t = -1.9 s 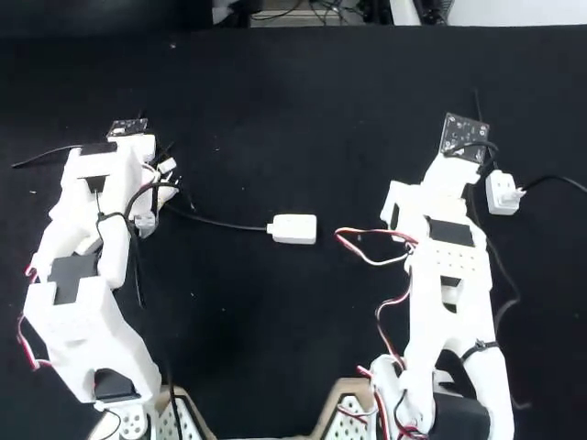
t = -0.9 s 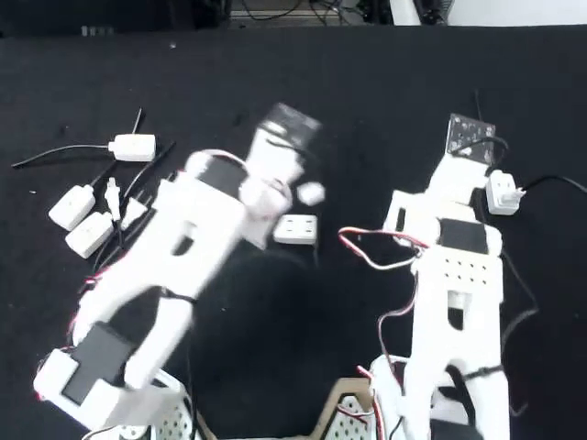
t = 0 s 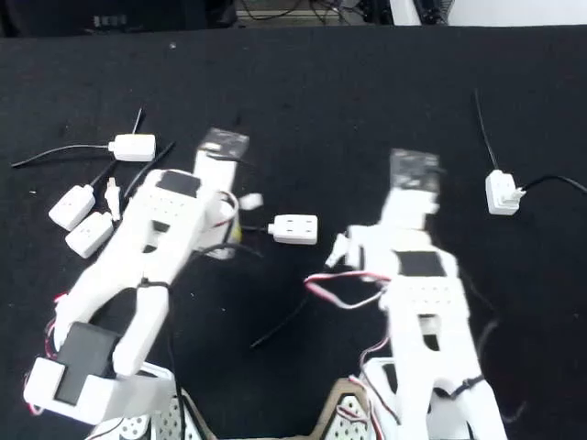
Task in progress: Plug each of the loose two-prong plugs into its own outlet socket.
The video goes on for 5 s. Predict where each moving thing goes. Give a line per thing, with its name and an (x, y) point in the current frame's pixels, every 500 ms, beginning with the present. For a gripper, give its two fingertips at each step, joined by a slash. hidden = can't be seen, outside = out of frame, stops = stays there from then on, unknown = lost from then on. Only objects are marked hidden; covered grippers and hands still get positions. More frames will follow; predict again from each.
white two-prong plug with black cord: (338, 249) hidden hidden (341, 254) hidden hidden hidden hidden hidden (345, 292) hidden
left gripper: (229, 257)/(210, 251) (221, 259)/(201, 256) (221, 259)/(201, 256) (221, 260)/(201, 257) (221, 260)/(201, 257) (219, 260)/(199, 257) (216, 259)/(196, 255) stops
right gripper: (383, 273)/(398, 274) (353, 274)/(369, 272) (341, 273)/(356, 272) (353, 255)/(367, 256) (404, 206)/(416, 201) (382, 247)/(386, 234) (372, 269)/(379, 258) (361, 292)/(372, 281) (351, 299)/(362, 288) stops

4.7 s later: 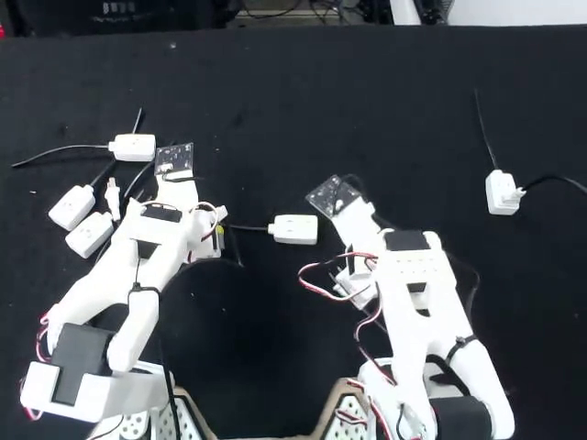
left gripper: (214, 258)/(194, 254) (214, 258)/(194, 254) (214, 258)/(194, 254) (214, 258)/(194, 254) (202, 253)/(182, 251) (199, 252)/(178, 250) stops
right gripper: (353, 296)/(364, 285) (350, 295)/(361, 284) (345, 303)/(356, 292) (354, 282)/(366, 271) (337, 295)/(350, 282) (330, 300)/(341, 289) (340, 298)/(349, 288) (365, 278)/(372, 268) (388, 269)/(392, 258) (383, 284)/(387, 273) (368, 286)/(373, 275)

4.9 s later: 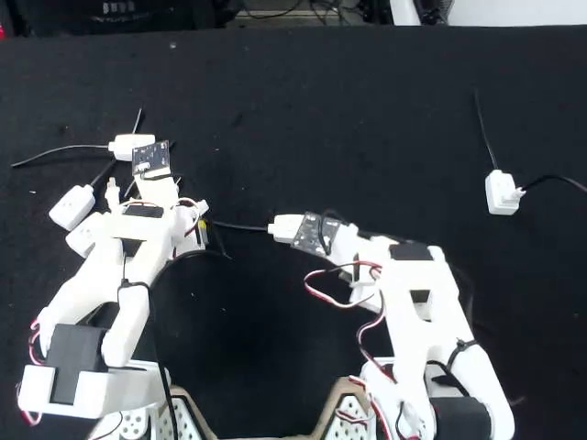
left gripper: (199, 252)/(178, 250) (198, 238)/(177, 239) (197, 223)/(176, 228) (203, 230)/(182, 228) (216, 226)/(188, 226) (219, 225)/(190, 226) (215, 225)/(186, 227) stops
right gripper: (377, 288)/(382, 277) (334, 278)/(340, 268) (291, 267)/(299, 259) (247, 260)/(256, 252) (234, 257)/(243, 249) (236, 262)/(245, 254) (267, 242)/(277, 235) (305, 215)/(316, 211) (306, 214)/(318, 211) stops

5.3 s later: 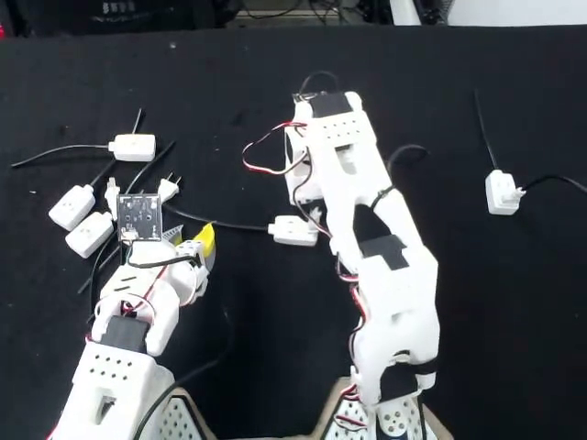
white outlet socket with black cord: (294, 230) (294, 229) (294, 227) (294, 226) (294, 225) (295, 224) (332, 210) (422, 176) (455, 182) (459, 191) (459, 191)
right gripper: (306, 220)/(318, 216) (304, 220)/(315, 215) (301, 219)/(313, 214) (299, 220)/(310, 214) (300, 223)/(309, 215) (301, 226)/(308, 216) (337, 213)/(344, 206) (424, 178)/(435, 179) (455, 184)/(467, 187) (460, 192)/(471, 195) (460, 192)/(472, 195)

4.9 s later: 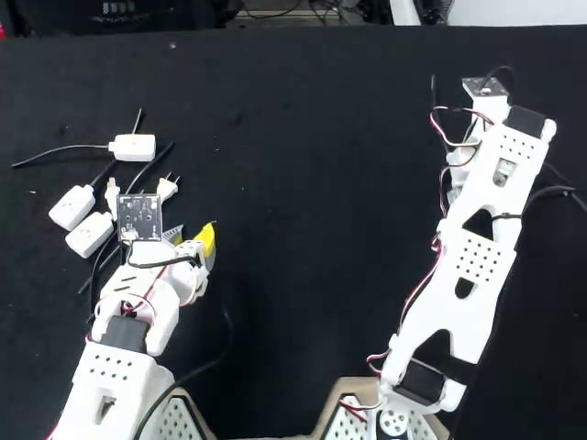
left gripper: (212, 223)/(182, 225) (212, 223)/(182, 225) (212, 223)/(182, 225) (212, 223)/(182, 225) (212, 223)/(182, 225) (212, 223)/(182, 225) (193, 214)/(162, 219) (145, 191)/(110, 201) (124, 207)/(91, 207) (110, 231)/(80, 217) (99, 245)/(72, 223)
right gripper: (460, 192)/(471, 195) (460, 192)/(475, 195) (461, 191)/(479, 194) (462, 190)/(482, 193) (456, 166)/(476, 169) (401, 169)/(420, 168) (315, 208)/(332, 200) (291, 239)/(308, 230) (285, 247)/(303, 238) stops

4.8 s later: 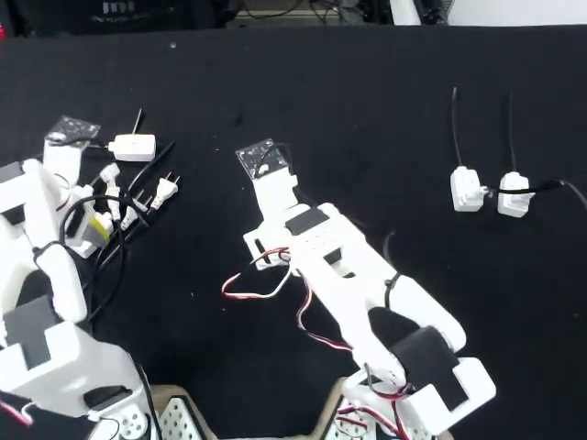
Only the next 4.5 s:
white outlet socket with black cord: (133, 148) (133, 148) (133, 148) (123, 133) stops
white outlet socket with black cord: (90, 235) (85, 230) (81, 227) (75, 220) (83, 242) (89, 253) (84, 248) (77, 240) (74, 237) (71, 235)
white two-prong plug with black cord: (113, 198) (109, 195) (105, 194) (97, 186) (119, 203) (131, 210) stops
white two-prong plug with black cord: (134, 212) (134, 212) (134, 212) (134, 212) (136, 213) (147, 218) stops
left gripper: (101, 246)/(73, 224) (96, 245)/(71, 222) (86, 245)/(62, 220) (74, 244)/(57, 218) (78, 265)/(58, 234) (88, 276)/(68, 241) (92, 266)/(69, 238) (80, 256)/(61, 231) (79, 253)/(61, 230) (78, 250)/(61, 228)

